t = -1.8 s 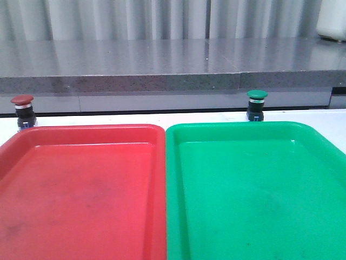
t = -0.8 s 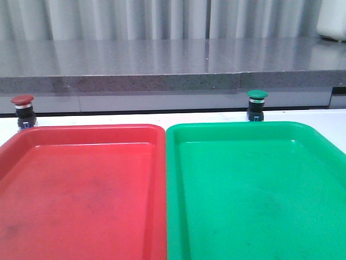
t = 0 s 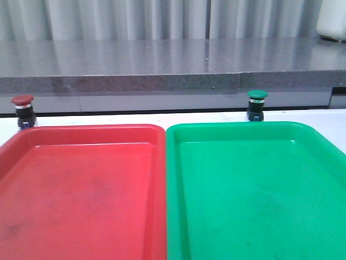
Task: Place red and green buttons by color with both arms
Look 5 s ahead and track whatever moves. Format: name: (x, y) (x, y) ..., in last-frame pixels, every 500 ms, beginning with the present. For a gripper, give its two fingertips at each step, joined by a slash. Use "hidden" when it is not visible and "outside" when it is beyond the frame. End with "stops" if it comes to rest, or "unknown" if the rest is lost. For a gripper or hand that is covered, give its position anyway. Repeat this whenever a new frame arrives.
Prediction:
red push button: (24, 113) (24, 113) (24, 113) (24, 113) (24, 113) (24, 113) (24, 113) (24, 113) (24, 113) (22, 109) (20, 98)
left gripper: outside outside outside (0, 75)/(4, 75) (0, 86)/(14, 87) (0, 102)/(28, 102) (0, 117)/(41, 118) (5, 121)/(38, 120) (10, 122)/(34, 119) (7, 117)/(31, 114) (3, 102)/(28, 100)

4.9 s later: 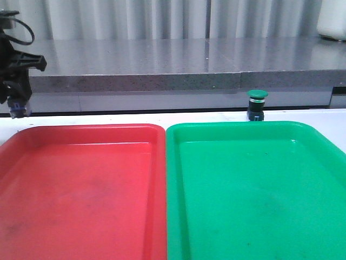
red push button: (18, 100) (29, 91) (41, 116) (52, 150) (59, 158) (61, 163) (60, 166) stops
left gripper: (2, 103)/(26, 101) (11, 94)/(39, 92) (21, 119)/(51, 118) (31, 154)/(63, 155) (38, 163)/(70, 164) (39, 160)/(76, 163) (19, 105)/(66, 108) outside outside outside outside

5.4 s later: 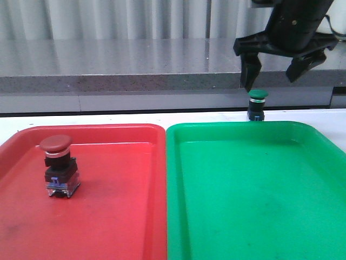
green push button: (256, 107) (256, 107) (256, 107) (259, 105) (271, 79) (276, 82) (272, 115) (268, 148) (267, 156) stops
right gripper: (248, 92)/(291, 82) (239, 106)/(280, 97) (241, 111)/(277, 104) (250, 109)/(272, 103) (262, 80)/(281, 75) (265, 82)/(285, 76) (260, 117)/(281, 109) (255, 153)/(276, 143) (267, 124)/(301, 106) (277, 94)/(323, 70) outside

